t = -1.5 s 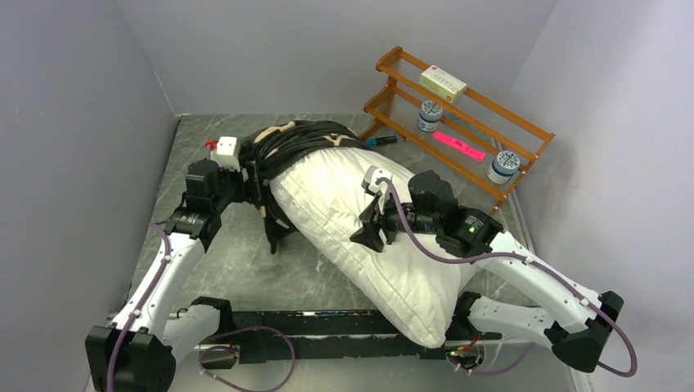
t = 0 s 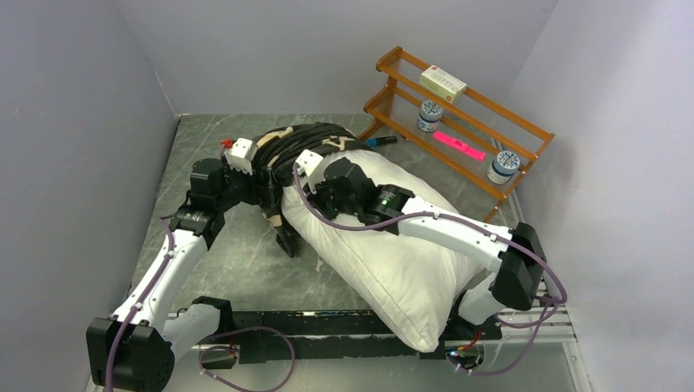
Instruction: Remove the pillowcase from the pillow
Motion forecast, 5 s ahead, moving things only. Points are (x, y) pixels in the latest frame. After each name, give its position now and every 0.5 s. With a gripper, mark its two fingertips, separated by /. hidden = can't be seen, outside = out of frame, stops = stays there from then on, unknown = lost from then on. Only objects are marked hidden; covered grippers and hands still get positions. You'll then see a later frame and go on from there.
white pillow: (378, 239) (376, 237) (381, 234) (381, 229) (371, 236) (366, 240) (367, 242) (364, 249) (361, 262) (360, 268) (361, 270)
black floral pillowcase: (297, 168) (297, 166) (305, 154) (299, 140) (295, 151) (292, 158) (292, 158) (292, 158) (288, 166) (285, 171) (287, 178)
robot's left gripper: (259, 178)/(285, 187) (254, 176)/(275, 179) (271, 152)/(273, 152) (265, 127)/(267, 127) (249, 169)/(251, 169) (247, 173)/(249, 173) (247, 176)/(249, 175) (249, 176)/(251, 176) (239, 201)/(244, 200) (225, 173)/(252, 171) (279, 162)/(304, 171)
robot's right gripper: (311, 203)/(311, 203) (316, 204)/(316, 203) (336, 198)/(336, 197) (361, 196)/(361, 196) (339, 225)/(339, 224) (333, 230)/(344, 206) (322, 176)/(350, 159) (320, 184)/(335, 178) (327, 195)/(327, 194) (320, 205)/(320, 205) (313, 215)/(313, 215)

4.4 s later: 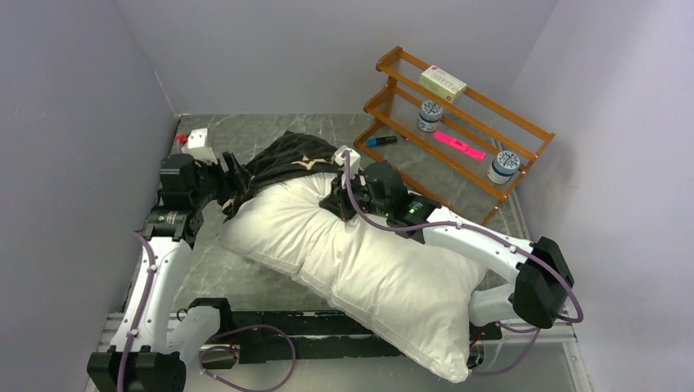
white pillow: (360, 267) (361, 270) (362, 272) (362, 266) (362, 258) (361, 250) (363, 246) (362, 244) (356, 244) stops
black floral pillowcase: (285, 170) (287, 177) (288, 185) (272, 183) (250, 180) (229, 177) (204, 200) (190, 231) (187, 240) stops
robot's left gripper: (225, 177)/(250, 175) (273, 161)/(298, 169) (295, 160)/(321, 176) (298, 158)/(303, 160) (261, 145)/(261, 145) (187, 142)/(188, 142) (128, 122)/(129, 121) (199, 193)/(199, 193) (190, 226)/(211, 213) (176, 207)/(215, 197) (134, 212)/(178, 200)
robot's right gripper: (320, 204)/(321, 204) (314, 215)/(314, 215) (312, 217)/(312, 217) (318, 220)/(318, 220) (331, 225)/(331, 225) (348, 203)/(348, 203) (340, 176)/(340, 176) (326, 167)/(326, 167) (333, 179)/(343, 173) (371, 173)/(406, 163) (438, 178)/(477, 178)

